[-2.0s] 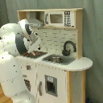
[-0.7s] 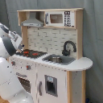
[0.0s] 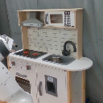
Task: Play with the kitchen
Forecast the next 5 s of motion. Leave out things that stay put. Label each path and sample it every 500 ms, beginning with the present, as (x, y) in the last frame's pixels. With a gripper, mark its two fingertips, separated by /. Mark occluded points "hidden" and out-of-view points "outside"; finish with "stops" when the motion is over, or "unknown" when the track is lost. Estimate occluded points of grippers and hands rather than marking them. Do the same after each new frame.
white robot gripper: (17, 46)/(15, 51) (12, 48)/(13, 52) (9, 48)/(11, 53) (5, 49)/(9, 53) (3, 50)/(8, 53) (2, 51)/(7, 54) (2, 53)/(7, 56) (2, 55)/(8, 58) (2, 56)/(9, 60) (4, 59)/(11, 62) (7, 62)/(14, 65)

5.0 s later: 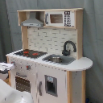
white robot gripper: (7, 62)/(14, 65) (9, 62)/(16, 65) (10, 63)/(17, 65) (10, 63)/(17, 65) (11, 62)/(16, 65) (12, 62)/(15, 65) (12, 62)/(15, 65) (12, 61)/(15, 65) (12, 61)/(14, 65) (12, 61)/(14, 66) (12, 61)/(14, 67)

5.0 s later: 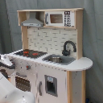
white robot gripper: (12, 61)/(14, 67) (7, 59)/(10, 71) (3, 59)/(7, 72) (4, 59)/(7, 72) (6, 60)/(8, 73) (6, 62)/(8, 74) (6, 64)/(9, 75) (9, 67)/(12, 77) (13, 70)/(16, 81) (18, 71)/(20, 82) (23, 72)/(24, 83)

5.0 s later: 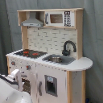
white oven door with window: (23, 87) (23, 87) (23, 87) (23, 87) (23, 87) (23, 87) (21, 88) (18, 88) (16, 89) (13, 88) (12, 88)
white robot gripper: (23, 72)/(24, 83) (25, 73)/(24, 83) (25, 73)/(23, 84) (23, 72)/(23, 83) (23, 72)/(23, 81) (23, 75)/(23, 79) (20, 77)/(20, 78) (17, 78)/(17, 80) (14, 79)/(14, 80) (11, 79)/(11, 81) (10, 79)/(10, 81)

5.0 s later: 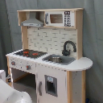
white robot gripper: (10, 79)/(10, 81) (10, 77)/(10, 82) (6, 72)/(5, 85) (3, 70)/(2, 83) outside outside outside (2, 70)/(3, 79) (4, 66)/(5, 75) (5, 63)/(7, 71) (7, 61)/(8, 69)

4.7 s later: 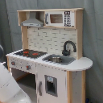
white robot gripper: (5, 62)/(7, 70) (7, 61)/(8, 68) (9, 61)/(8, 68) (10, 61)/(8, 69) (12, 62)/(9, 69) (14, 64)/(11, 70) (16, 64)/(13, 71) (18, 65)/(15, 72) (19, 68)/(16, 74) (21, 71)/(18, 77) (22, 75)/(20, 81)

